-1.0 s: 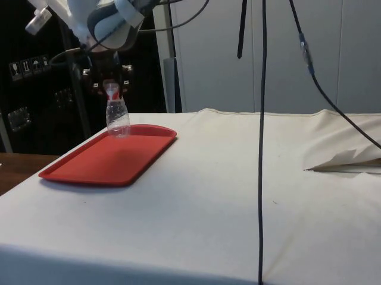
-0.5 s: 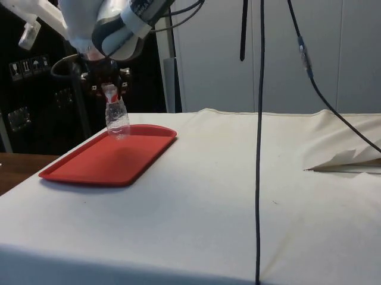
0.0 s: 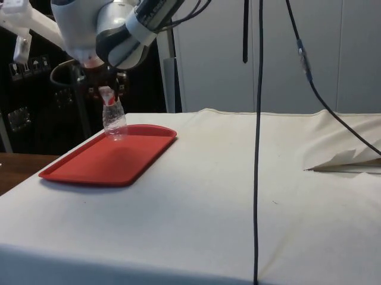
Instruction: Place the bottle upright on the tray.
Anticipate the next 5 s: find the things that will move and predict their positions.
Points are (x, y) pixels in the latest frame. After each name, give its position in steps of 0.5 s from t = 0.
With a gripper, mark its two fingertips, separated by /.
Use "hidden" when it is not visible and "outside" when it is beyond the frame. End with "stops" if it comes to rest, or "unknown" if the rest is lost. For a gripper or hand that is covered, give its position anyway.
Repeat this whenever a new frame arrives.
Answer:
clear plastic bottle with red label: (111, 105) (111, 108) (112, 109) (113, 111) (113, 112) (114, 113) stops
black two-finger gripper: (102, 103)/(117, 100) (102, 106)/(117, 103) (103, 108)/(118, 105) (104, 110)/(118, 106) (104, 111)/(119, 108) (104, 113)/(119, 111) (105, 115)/(119, 112) (101, 115)/(124, 112) (97, 114)/(127, 110) (95, 110)/(128, 107) (90, 101)/(124, 98)

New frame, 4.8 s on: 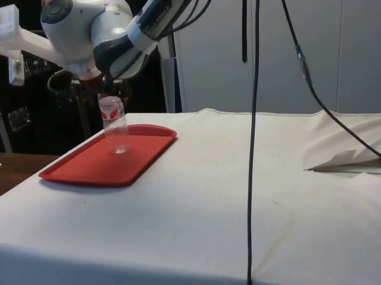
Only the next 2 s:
black two-finger gripper: (92, 105)/(126, 102) (89, 97)/(123, 94) (90, 89)/(124, 87) (91, 79)/(125, 77) (89, 66)/(123, 64)

